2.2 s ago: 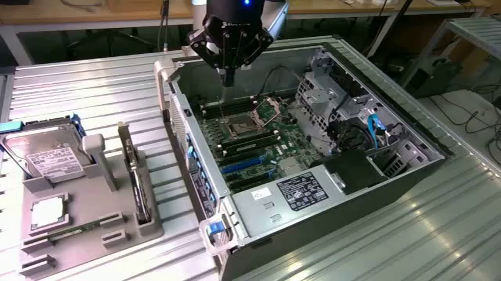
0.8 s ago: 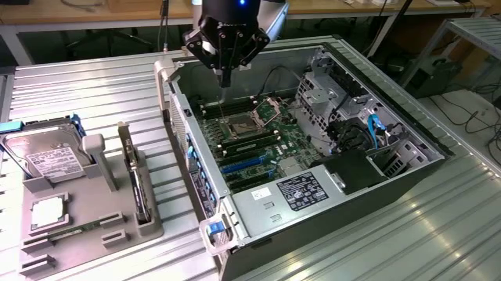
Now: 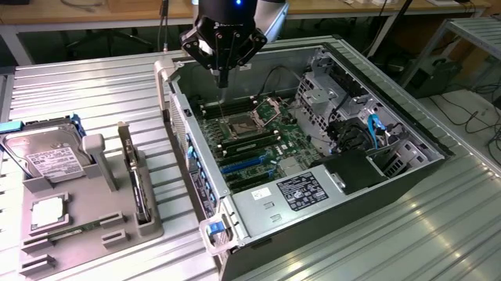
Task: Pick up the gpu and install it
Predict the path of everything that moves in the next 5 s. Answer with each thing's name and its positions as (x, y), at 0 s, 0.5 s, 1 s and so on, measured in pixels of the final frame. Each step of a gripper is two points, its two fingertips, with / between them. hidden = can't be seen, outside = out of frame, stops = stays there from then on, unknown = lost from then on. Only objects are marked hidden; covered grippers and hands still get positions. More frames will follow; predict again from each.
gripper: (222, 84)/(222, 84) (220, 85)/(220, 85) (219, 85)/(219, 85) (218, 85)/(218, 85) (217, 85)/(217, 85) (215, 86)/(215, 86) (212, 86)/(212, 86) (211, 86)/(211, 86) (209, 87)/(209, 87) stops

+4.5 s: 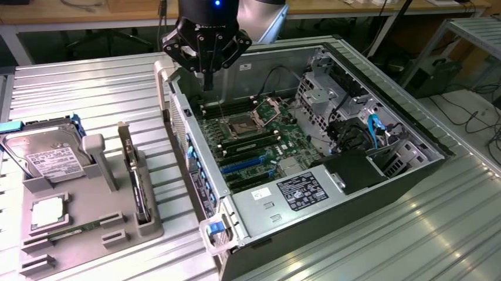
gripper: (208, 87)/(207, 87) (206, 88)/(205, 88) (204, 88)/(204, 88) (202, 88)/(202, 88) (201, 89)/(201, 89) (199, 89)/(199, 89) (198, 89)/(198, 89) (197, 90)/(196, 90) (193, 91)/(193, 91) (192, 93)/(192, 93) (191, 95)/(191, 95)

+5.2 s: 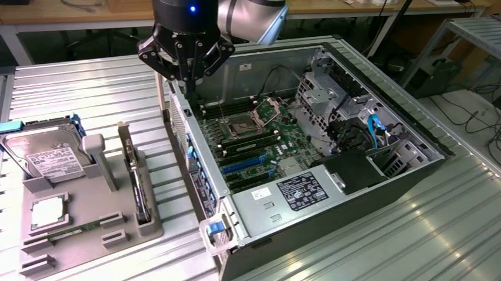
gripper: (190, 95)/(190, 95) (189, 96)/(189, 96) (188, 97)/(187, 97) (186, 99)/(186, 99) (185, 100)/(184, 100) (183, 101)/(182, 101) (181, 102)/(181, 103) (179, 104)/(179, 104) (178, 105)/(178, 105) (177, 106)/(176, 106) (175, 107)/(174, 107)

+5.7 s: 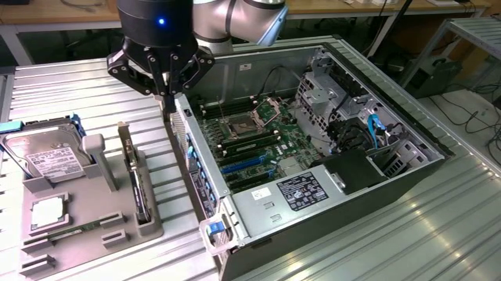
gripper: (170, 110)/(170, 110) (168, 111)/(167, 111) (165, 113)/(165, 113) (163, 114)/(163, 114) (160, 116)/(160, 116) (158, 118)/(157, 118) (155, 119)/(154, 119) (152, 121)/(152, 121) (150, 122)/(149, 122) (146, 124)/(146, 124) (140, 125)/(139, 125)

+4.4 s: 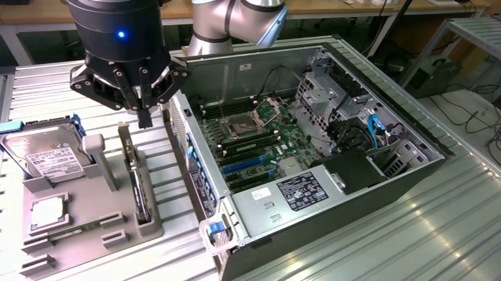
gripper: (147, 123)/(147, 123) (141, 125)/(140, 125) (135, 125)/(135, 125) (129, 126)/(129, 126) (122, 127)/(122, 127) (120, 128)/(120, 128) (120, 128)/(120, 128) (120, 128)/(120, 128) (126, 127)/(115, 129) (133, 125)/(106, 130) (140, 127)/(101, 134)

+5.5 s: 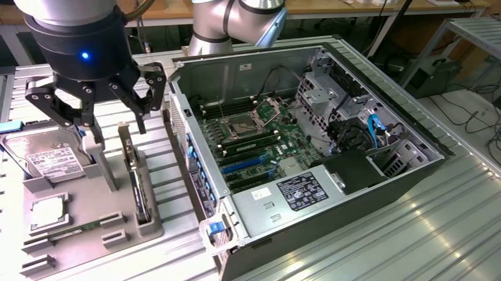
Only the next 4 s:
gripper: (141, 130)/(102, 138) (141, 135)/(104, 144) (142, 137)/(105, 146) (143, 141)/(107, 151) (144, 146)/(109, 156) (145, 150)/(111, 159) (146, 152)/(112, 162) (147, 155)/(113, 165) (148, 160)/(115, 169)

